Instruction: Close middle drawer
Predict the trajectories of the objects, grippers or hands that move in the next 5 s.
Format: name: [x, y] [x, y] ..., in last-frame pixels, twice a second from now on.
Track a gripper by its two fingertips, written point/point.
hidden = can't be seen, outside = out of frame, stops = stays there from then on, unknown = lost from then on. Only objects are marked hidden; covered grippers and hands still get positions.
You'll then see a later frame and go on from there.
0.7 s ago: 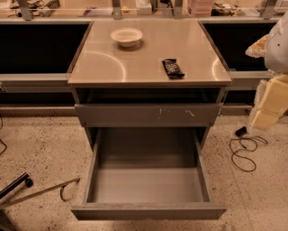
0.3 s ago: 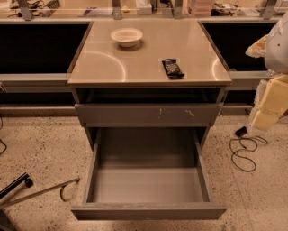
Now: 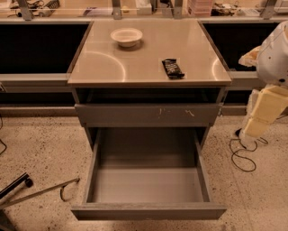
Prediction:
robot gripper: [239, 62]/[244, 142] [208, 94]/[213, 165] [196, 117]/[201, 185] [192, 135]/[198, 202] [188, 154]/[195, 219] [185, 171]/[194, 229] [181, 180]/[191, 229] [175, 190]/[186, 229] [165, 209]/[174, 229] [158, 221]/[165, 229] [156, 217]/[161, 229]

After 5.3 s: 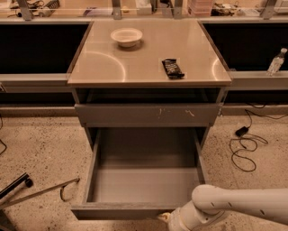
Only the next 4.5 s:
gray drawer: [148, 172] [148, 168] [148, 161] [147, 156] [147, 143] [147, 142] [147, 138] [146, 133] [146, 131] [146, 131]
robot gripper: [158, 217]/[162, 229] [161, 210]/[164, 229] [163, 201]/[165, 229] [160, 192]/[163, 226] [159, 172]/[160, 210] [159, 169]/[160, 207] [160, 159]/[160, 196] [160, 150]/[159, 185] [158, 148]/[157, 182] [159, 146]/[156, 179]

